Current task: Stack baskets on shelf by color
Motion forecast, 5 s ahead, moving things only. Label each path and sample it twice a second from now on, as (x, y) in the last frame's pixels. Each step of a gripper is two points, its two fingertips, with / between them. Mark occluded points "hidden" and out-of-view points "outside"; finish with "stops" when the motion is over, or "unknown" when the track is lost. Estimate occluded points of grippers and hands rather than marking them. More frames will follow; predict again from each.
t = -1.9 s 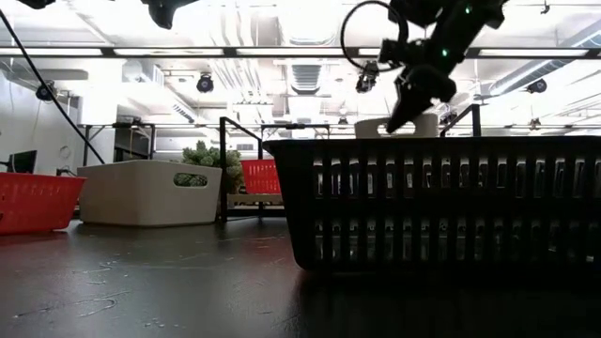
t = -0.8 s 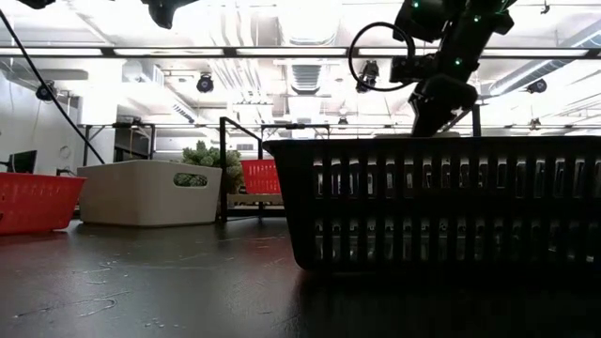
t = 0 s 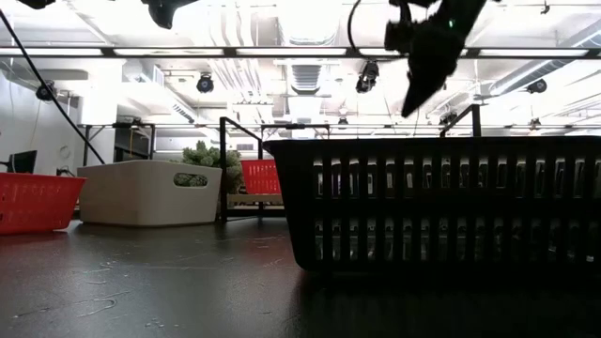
white bin with handle slots: (149, 192) (149, 192) (149, 192) (149, 192) (149, 192) (149, 192) (149, 192) (149, 192) (155, 191) (170, 187) (202, 188)
left gripper: outside (235, 0)/(231, 0) (257, 55)/(254, 60) (233, 117)/(228, 121) (205, 130)/(209, 132) (177, 143)/(189, 143) (167, 162)/(186, 162) (161, 180)/(186, 182) (159, 184)/(180, 188) (161, 180)/(170, 183) (181, 168)/(188, 171)
right gripper: (403, 117)/(407, 115) (383, 42)/(379, 37) (395, 17)/(392, 9) (428, 13)/(424, 5) (436, 17)/(429, 4) (445, 21)/(434, 4) (449, 25)/(436, 7) (450, 28)/(437, 11) stops

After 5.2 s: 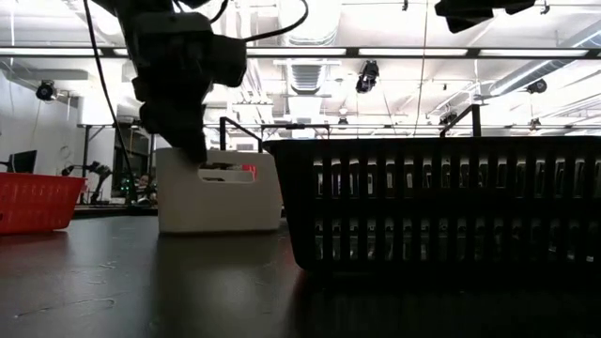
white bin with handle slots: (220, 191) (228, 189) (228, 189) (228, 189) (228, 189) (228, 189) (228, 189) (230, 188) (292, 120) (354, 52) (406, 84)
left gripper: (194, 161)/(203, 164) (240, 82)/(246, 82) (257, 34)/(261, 29) (235, 40)/(238, 36) (229, 50)/(233, 45) (218, 9)/(222, 6) stops
right gripper: (452, 33)/(436, 12) (418, 31)/(394, 12) (349, 41)/(345, 32) (311, 66)/(310, 51) (285, 114)/(292, 62) (269, 114)/(266, 104) (231, 173)/(235, 144) (224, 192)/(229, 182) (279, 109)/(284, 103) (334, 27)/(339, 24) (382, 68)/(387, 65)

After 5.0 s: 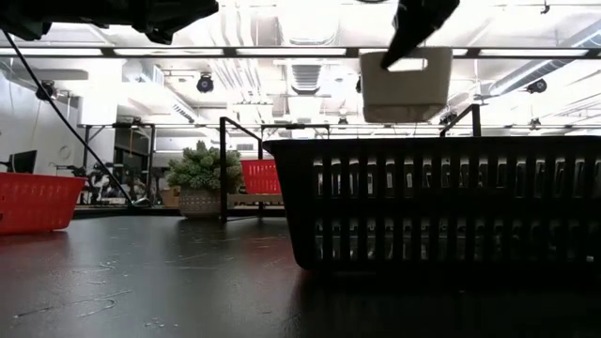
white bin with handle slots: (406, 84) (413, 106) (411, 118) (414, 128) (416, 138) (418, 151) stops
left gripper: (215, 10)/(219, 7) (217, 11)/(221, 8) (217, 11)/(221, 8) (217, 11)/(221, 8) (217, 11)/(221, 8) (217, 11)/(221, 8) (202, 42)/(206, 40) (183, 81)/(189, 80) (164, 120)/(171, 120) (60, 148)/(69, 149) (8, 165)/(21, 165)
right gripper: (382, 68)/(387, 65) (390, 99)/(394, 96) (392, 109)/(396, 106) (394, 111)/(398, 108) (396, 112)/(401, 110) (395, 98)/(399, 95) (398, 76)/(400, 72) (403, 54)/(403, 49) (408, 32)/(405, 25) (411, 36)/(408, 29) (412, 38)/(409, 30)

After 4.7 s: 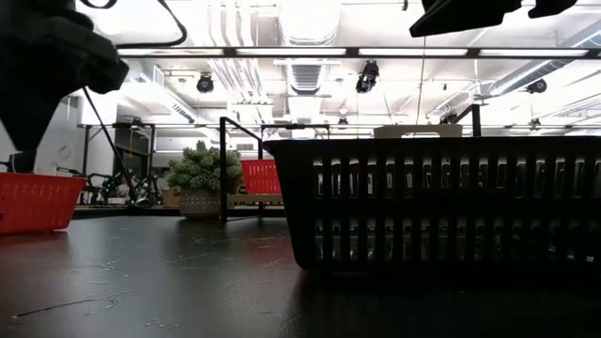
red slotted basket: (21, 203) (21, 203) (21, 203) (21, 203) (21, 203) (77, 157) (190, 95) (272, 62) (283, 85) (282, 109) (280, 132)
left gripper: (21, 152)/(31, 153) (0, 174)/(14, 173) (0, 185)/(17, 187) (0, 196)/(20, 201) (6, 200)/(15, 203) (65, 140)/(70, 143) (169, 83)/(173, 85) (247, 60)/(251, 62) (265, 85)/(269, 87) (265, 108)/(269, 109) (266, 130)/(269, 130)
right gripper: (412, 38)/(409, 30) (412, 38)/(409, 30) (413, 38)/(410, 31) (413, 39)/(410, 32) (414, 41)/(411, 33) (415, 42)/(412, 35) (417, 44)/(414, 37) (420, 48)/(417, 40) (430, 50)/(428, 43) stops

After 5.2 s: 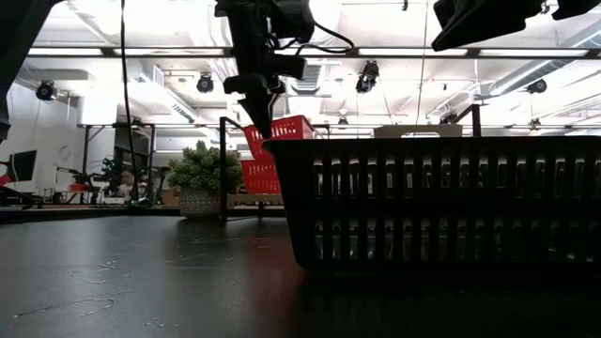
red slotted basket: (280, 142) (277, 145) (275, 148) (275, 154) (275, 166) (275, 173) stops
left gripper: (266, 139)/(269, 139) (264, 143)/(267, 143) (262, 147)/(266, 146) (261, 151)/(266, 150) (260, 150)/(267, 147) (274, 115)/(280, 112) (300, 68)/(304, 62) (296, 39)/(300, 30) (272, 19)/(276, 11) (254, 22)/(258, 13) (237, 25)/(240, 15)
right gripper: (435, 52)/(432, 44) (435, 53)/(432, 45) (436, 54)/(433, 46) (436, 54)/(433, 46) (436, 54)/(433, 46) (436, 54)/(433, 46) (432, 49)/(430, 42) (436, 61)/(432, 51) (445, 87)/(441, 69) (463, 109)/(470, 109) (462, 129)/(485, 137)

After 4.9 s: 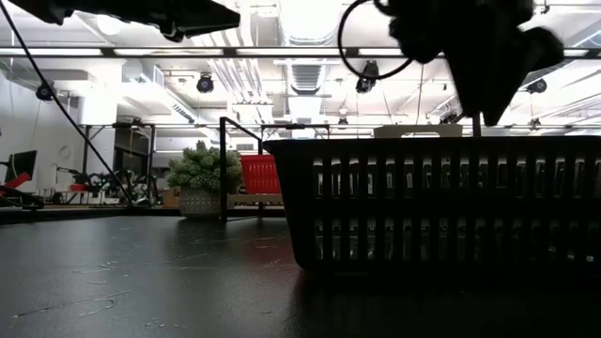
black slotted basket: (449, 204) (449, 204) (449, 204) (441, 204) (434, 204) (428, 204) stops
black slotted basket: hidden hidden hidden (465, 188) (397, 129) (313, 56) (324, 111) (337, 144) (337, 154) (336, 165) (336, 171)
right gripper: (469, 117)/(490, 126) (437, 177)/(462, 180) (434, 204)/(449, 206) (417, 179)/(425, 179) (356, 98)/(362, 97) (284, 3)/(288, 2) (297, 95)/(300, 94) (309, 136)/(313, 135) (310, 142)/(316, 141) (310, 147)/(319, 147) (311, 150)/(321, 150)

